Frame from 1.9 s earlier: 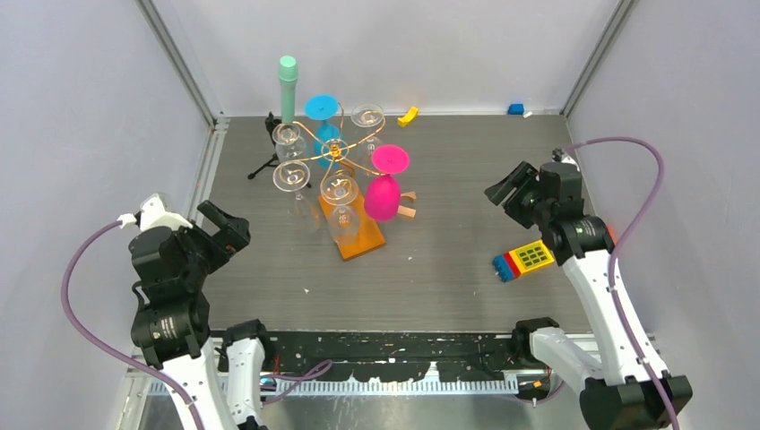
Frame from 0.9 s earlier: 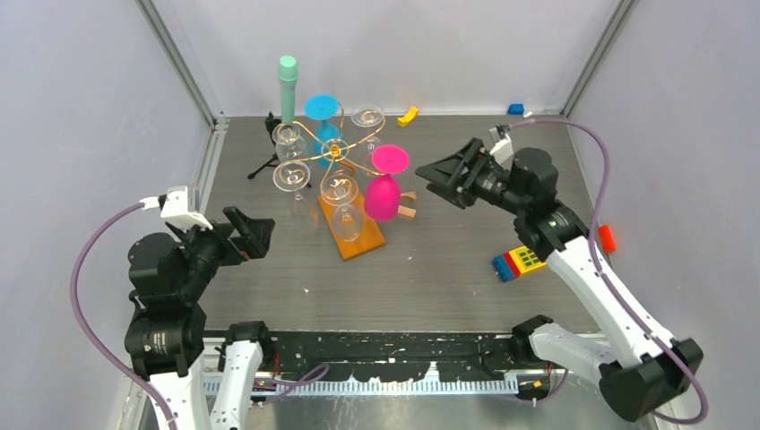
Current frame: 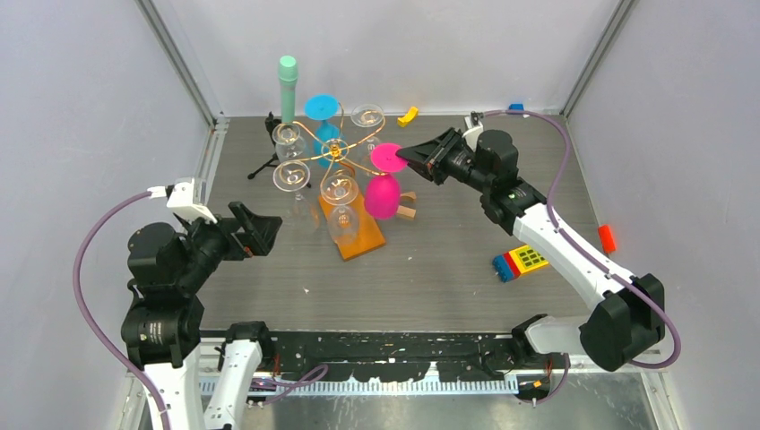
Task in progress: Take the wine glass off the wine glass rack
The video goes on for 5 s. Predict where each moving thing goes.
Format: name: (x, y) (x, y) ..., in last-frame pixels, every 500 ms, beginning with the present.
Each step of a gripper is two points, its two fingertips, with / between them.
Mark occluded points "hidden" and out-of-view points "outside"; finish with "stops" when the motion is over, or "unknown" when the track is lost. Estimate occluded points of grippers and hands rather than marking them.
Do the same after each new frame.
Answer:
pink wine glass: (385, 183) (385, 175) (378, 180) (375, 183) (396, 178) (416, 173) (434, 176) (447, 193) (428, 203) (428, 203) (414, 173)
robot's left gripper: (244, 218)/(280, 216) (241, 218)/(277, 215) (240, 218)/(276, 215) (239, 219)/(276, 216) (246, 215)/(281, 213) (274, 187)/(297, 188) (316, 157)/(321, 151) (406, 179)/(419, 173) (418, 192)/(425, 187) (428, 188)/(428, 188) (404, 154)/(404, 154)
robot's right gripper: (398, 153)/(399, 155) (404, 148)/(404, 148) (397, 156)/(397, 156) (378, 156)/(378, 156) (389, 136)/(389, 136) (416, 136)/(416, 136) (457, 161)/(457, 161) (462, 176)/(462, 177) (437, 187)/(437, 187) (438, 183)/(442, 186) (455, 162)/(472, 177)

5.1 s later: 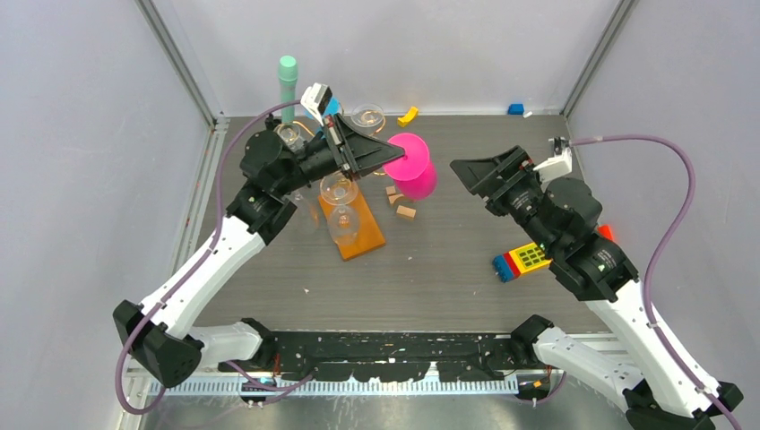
pink wine glass: (411, 166) (414, 157) (417, 157) (420, 160) (469, 123) (496, 133) (474, 164) (455, 173) (449, 171) stops
robot's left gripper: (403, 150)/(403, 150) (388, 133)/(388, 132) (370, 121)/(369, 120) (375, 125)/(363, 117) (359, 155)/(348, 148) (277, 174)/(306, 174) (245, 197)/(283, 198) (256, 217)/(294, 222) (248, 220)/(287, 224) (237, 218)/(276, 221) (268, 202)/(305, 197)
robot's right gripper: (454, 163)/(471, 178) (448, 166)/(452, 175) (444, 173)/(439, 171) (451, 180)/(451, 180) (480, 149)/(480, 149) (487, 150)/(487, 150) (465, 161)/(465, 161) (443, 165)/(443, 165) (433, 163)/(442, 164) (433, 152)/(450, 153) (447, 166)/(467, 171)

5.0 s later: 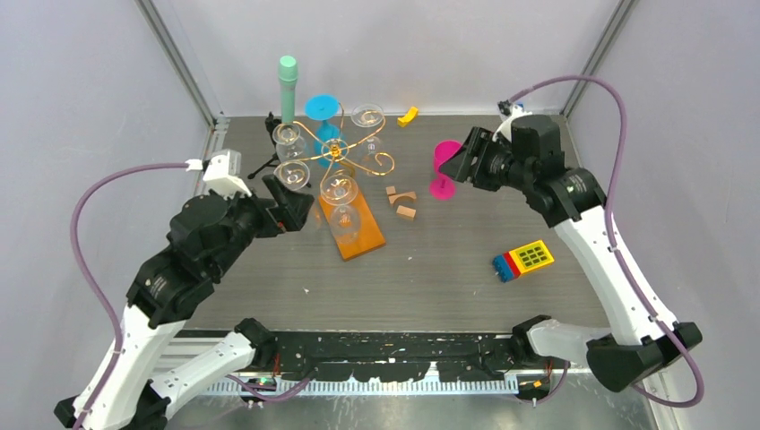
clear wine glass: (342, 208) (342, 208) (342, 208) (342, 208) (342, 208) (346, 207) (353, 200) (349, 202) (338, 201) (340, 189) (351, 180)
robot's left gripper: (275, 200)/(312, 195) (282, 201)/(314, 195) (277, 203)/(309, 197) (274, 205)/(308, 199) (270, 206)/(303, 201) (267, 207)/(301, 202) (264, 208)/(299, 203) (259, 211)/(295, 205) (257, 211)/(292, 205) (259, 214)/(294, 208) (272, 214)/(308, 210)
robot's right gripper: (441, 169)/(459, 174) (377, 186)/(384, 196) (356, 178)/(365, 191) (346, 186)/(351, 192) (346, 191)/(349, 193) (350, 188)/(355, 191) (352, 184)/(352, 185) (346, 189)/(347, 190) (335, 188)/(335, 188) (332, 173)/(332, 174) (353, 161)/(353, 161)

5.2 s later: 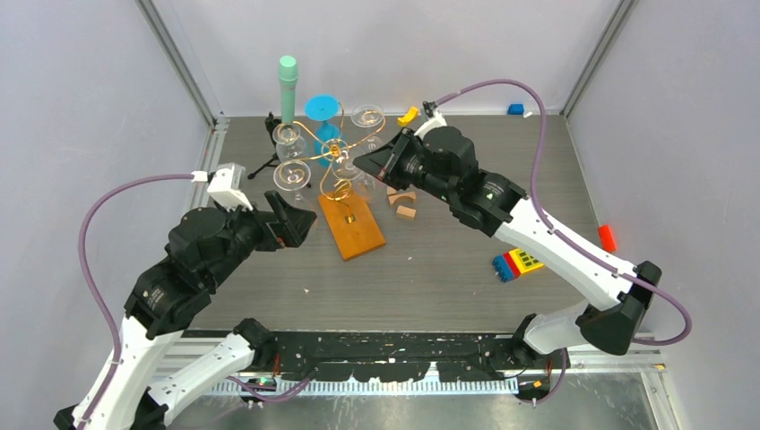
clear wine glass: (355, 177) (375, 196) (387, 210) (385, 215) (385, 219) (388, 217) (381, 182) (373, 150) stops
robot's left gripper: (280, 214)/(315, 212) (314, 217)/(339, 217) (364, 208)/(380, 224) (391, 194)/(397, 229) (399, 208)/(401, 221) (404, 211)/(404, 213) (390, 157)/(390, 158) (358, 117)/(359, 117) (356, 113)/(356, 113) (353, 114)/(353, 114) (348, 118)/(348, 113)
robot's right gripper: (357, 162)/(358, 162) (377, 186)/(377, 186) (396, 200)/(397, 200) (398, 202)/(398, 203) (402, 199)/(402, 199) (404, 190)/(406, 199) (452, 189)/(456, 193) (429, 200)/(431, 197) (413, 184)/(413, 183) (394, 171)/(394, 172) (399, 163)/(399, 163)

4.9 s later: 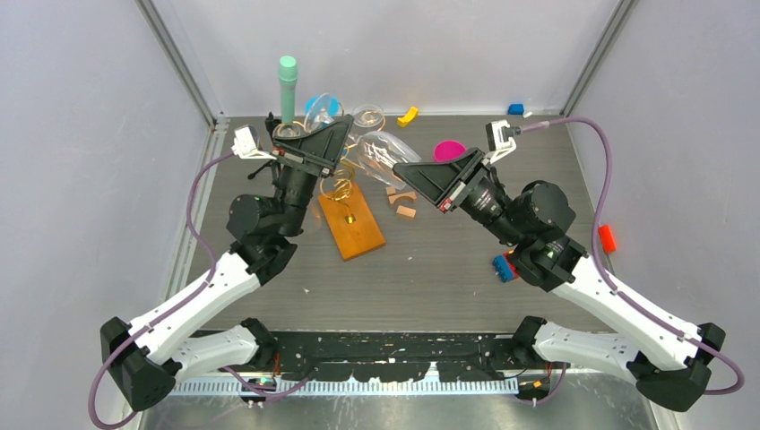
clear wine glass: (370, 146) (398, 137) (465, 121) (504, 125) (494, 147) (484, 169) (479, 179) stops
robot's left gripper: (348, 117)/(348, 115) (354, 122)/(355, 116) (364, 140)/(379, 155) (308, 143)/(339, 161) (247, 169)/(288, 175) (236, 183)/(279, 186) (239, 185)/(284, 188) (244, 187)/(288, 189) (248, 175)/(292, 169) (247, 164)/(273, 145) (272, 172)/(282, 158)
robot's right gripper: (397, 165)/(397, 165) (413, 154)/(413, 154) (475, 136)/(476, 136) (502, 132)/(503, 132) (485, 164)/(486, 164) (476, 168)/(477, 168) (476, 162)/(483, 164) (478, 150)/(491, 153) (491, 146)/(505, 152) (480, 187)/(493, 194) (478, 192)/(489, 199)

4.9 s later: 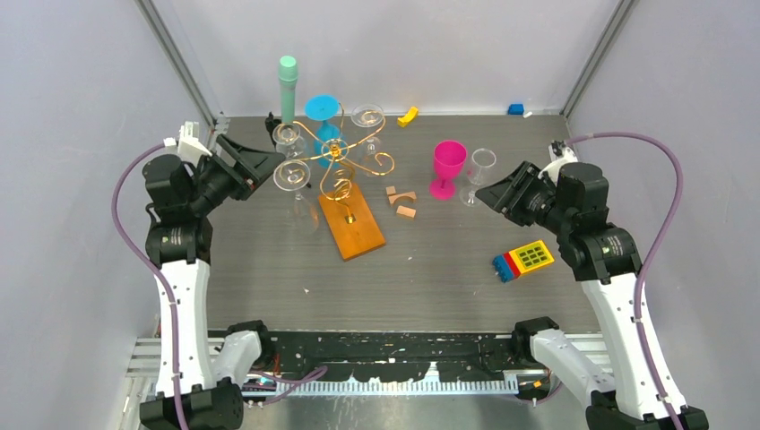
clear wine glass: (299, 200) (299, 200) (300, 199) (306, 191) (288, 189) (288, 180) (297, 175) (306, 179) (305, 201) (312, 230) (323, 240)
robot's left gripper: (271, 169)/(281, 155) (273, 181)/(281, 172) (279, 176)/(283, 169) (282, 176)/(283, 174) (274, 175)/(274, 174) (268, 166)/(269, 165) (278, 153)/(279, 152) (294, 160)/(295, 159) (284, 189)/(285, 188) (296, 214)/(296, 213) (309, 221)/(309, 220)
robot's right gripper: (479, 192)/(490, 199) (476, 192)/(484, 198) (480, 195)/(486, 200) (481, 197)/(487, 202) (481, 200)/(487, 204) (481, 200)/(487, 204) (481, 200)/(487, 205) (480, 200)/(487, 205) (465, 201)/(475, 207) (413, 235)/(419, 225) (349, 275)/(358, 248)

